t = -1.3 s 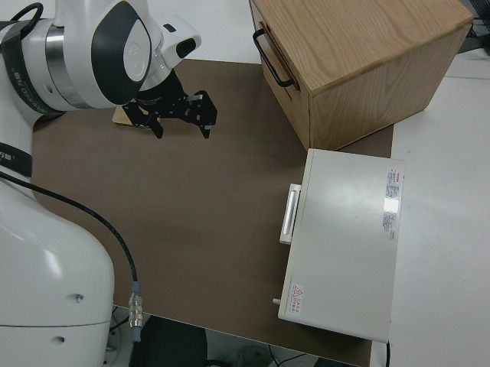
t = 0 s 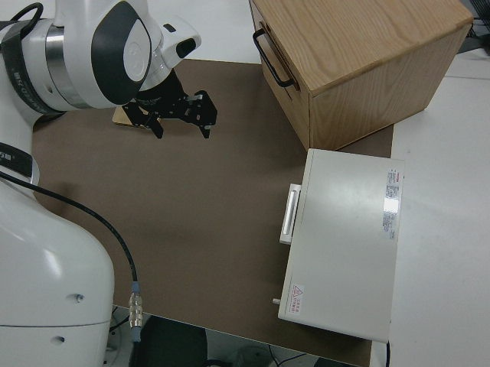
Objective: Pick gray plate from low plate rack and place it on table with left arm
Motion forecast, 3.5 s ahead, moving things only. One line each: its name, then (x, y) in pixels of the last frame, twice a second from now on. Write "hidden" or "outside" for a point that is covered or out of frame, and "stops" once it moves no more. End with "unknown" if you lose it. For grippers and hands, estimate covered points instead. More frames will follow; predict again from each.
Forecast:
gray plate: (15, 173) (23, 181) (31, 188) (35, 191) (38, 194) stops

